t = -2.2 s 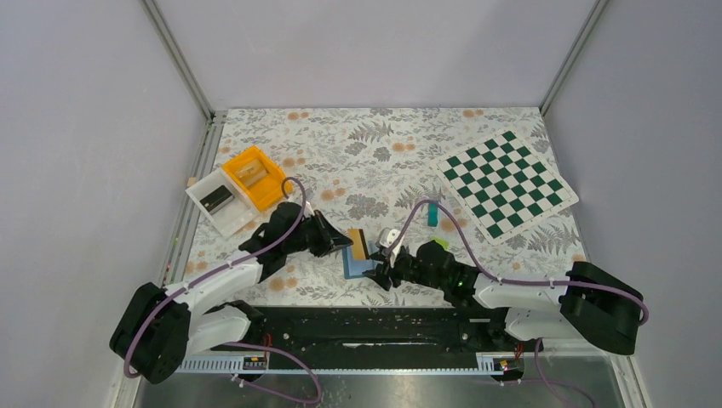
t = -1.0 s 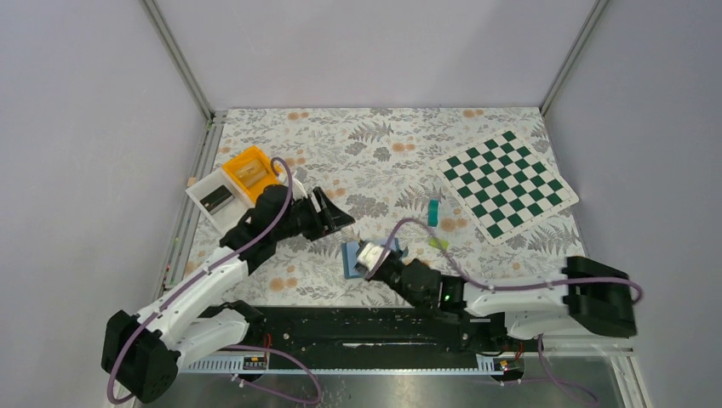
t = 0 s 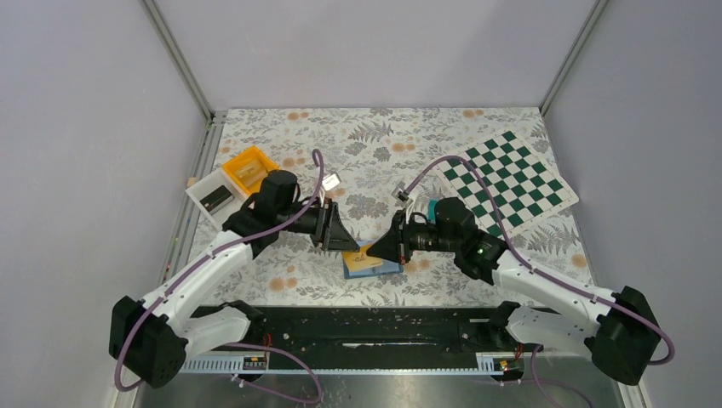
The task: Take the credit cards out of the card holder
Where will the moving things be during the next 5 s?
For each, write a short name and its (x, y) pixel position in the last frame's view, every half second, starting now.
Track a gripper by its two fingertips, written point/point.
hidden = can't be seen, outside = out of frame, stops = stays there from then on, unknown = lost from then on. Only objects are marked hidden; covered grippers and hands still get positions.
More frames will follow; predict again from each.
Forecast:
gold credit card: (363, 258) (362, 260) (367, 242) (368, 220) (366, 222) (359, 249) (357, 258) (357, 261) stops
robot's left gripper: (357, 245)/(360, 248) (364, 247)/(364, 247) (367, 230)/(367, 230) (360, 209)/(360, 209) (360, 206)/(360, 205) (347, 220)/(352, 221) (350, 251)/(353, 252) (355, 254)/(358, 254) (356, 250)/(358, 250) stops
robot's right gripper: (367, 251)/(367, 251) (368, 250)/(368, 250) (372, 232)/(384, 229) (370, 223)/(376, 225) (364, 227)/(364, 227) (361, 261)/(361, 261) (361, 272)/(361, 272) stops

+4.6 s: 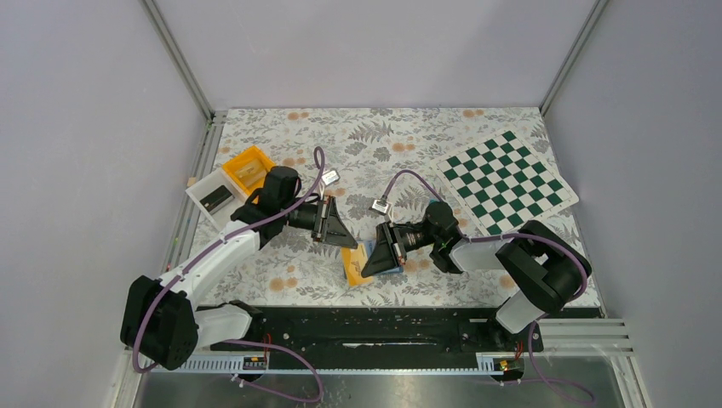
gold credit card: (357, 265) (355, 266) (333, 237) (275, 177) (239, 164) (240, 164) (239, 161) (239, 163) (239, 165) (244, 165) (246, 168)
robot's left gripper: (358, 245)/(358, 245) (356, 248)/(356, 248) (332, 224)/(332, 224) (258, 165)/(258, 165) (219, 163)/(219, 163) (222, 161)/(222, 161) (227, 159)/(227, 159) (231, 163)/(231, 163) (232, 159)/(232, 159) (236, 162)/(236, 161) (234, 162)/(237, 155)
robot's right gripper: (361, 275)/(361, 275) (361, 275)/(361, 275) (366, 249)/(367, 249) (387, 227)/(401, 226) (390, 227)/(408, 227) (386, 223)/(407, 221) (387, 216)/(408, 214) stops

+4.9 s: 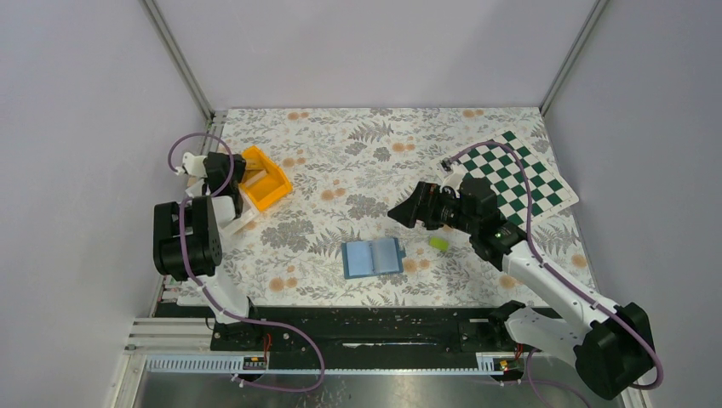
robot's left gripper: (235, 161)/(237, 155) (229, 159)/(233, 147) (233, 142)/(240, 130) (334, 198)/(343, 193) (347, 252)/(354, 248) (352, 263)/(358, 260) (350, 266)/(355, 263) stops
robot's right gripper: (389, 212)/(410, 211) (390, 213)/(411, 212) (392, 217)/(412, 220) (384, 240)/(401, 241) (383, 253)/(402, 255) (381, 256)/(401, 259) (379, 256)/(399, 259) (373, 251)/(390, 256) (364, 249)/(378, 254) (369, 253)/(379, 256) (371, 256)/(376, 258)

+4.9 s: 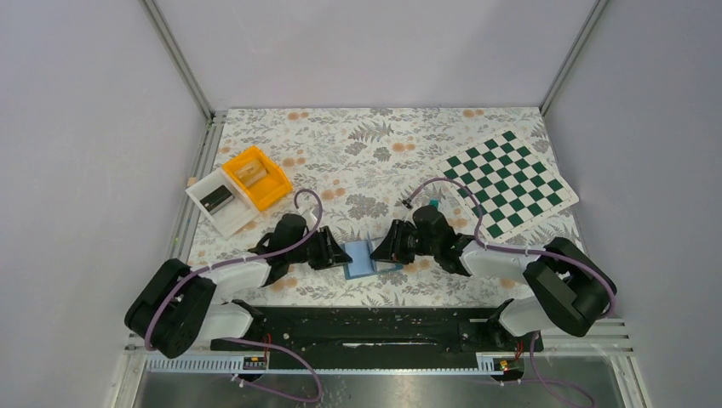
robot's right gripper: (371, 256)/(375, 258) (374, 257)/(384, 258) (369, 256)/(382, 254) (364, 260)/(374, 259) (358, 260)/(370, 258) (357, 261)/(366, 260) (361, 260)/(373, 258) (364, 251)/(375, 250) (364, 253)/(373, 253) (370, 253)/(370, 253) (374, 250)/(374, 250)

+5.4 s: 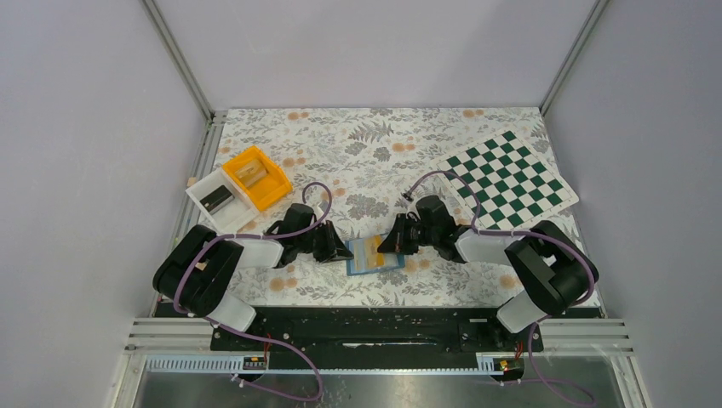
gold credit card: (377, 251) (382, 248) (386, 240) (384, 232) (384, 229) (382, 241) (381, 250) (383, 251) (379, 233) (381, 224) (367, 206)
robot's left gripper: (352, 257)/(353, 257) (352, 257)/(353, 257) (349, 255)/(355, 253) (365, 238)/(370, 236) (376, 238)/(376, 238) (372, 251)/(372, 251) (370, 261)/(370, 261) (371, 257)/(372, 257) (366, 235)/(369, 231) (369, 229)/(370, 228) (361, 216)/(361, 216)
robot's right gripper: (379, 249)/(379, 249) (381, 249)/(381, 249) (391, 238)/(391, 238) (389, 227)/(389, 227) (389, 226)/(390, 227) (399, 220)/(406, 219) (388, 235)/(394, 234) (387, 239)/(387, 239) (389, 221)/(389, 221) (394, 213)/(394, 213) (393, 212)/(397, 221)

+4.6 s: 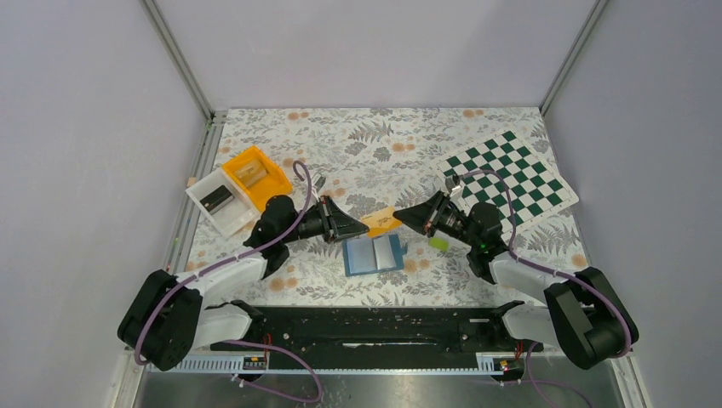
gold credit card: (381, 222) (363, 202) (277, 161) (252, 167) (247, 167) (248, 168) (249, 171) hidden hidden (249, 171) (249, 171)
robot's left gripper: (369, 229)/(369, 229) (353, 207)/(353, 207) (274, 165)/(274, 165) (248, 170)/(248, 170) (240, 165)/(240, 165) (238, 166)/(239, 165) (233, 166)/(239, 159) (253, 144)/(260, 138) (320, 203)/(327, 200) (332, 249)/(338, 245) (319, 241)/(324, 236)
robot's right gripper: (394, 213)/(394, 213) (393, 211)/(399, 223) (399, 220)/(414, 222) (398, 227)/(412, 229) (395, 226)/(409, 228) (395, 226)/(409, 228) (394, 226)/(408, 228) (396, 228)/(414, 230) (380, 247)/(395, 247) (360, 253)/(380, 249) (358, 256)/(382, 248)

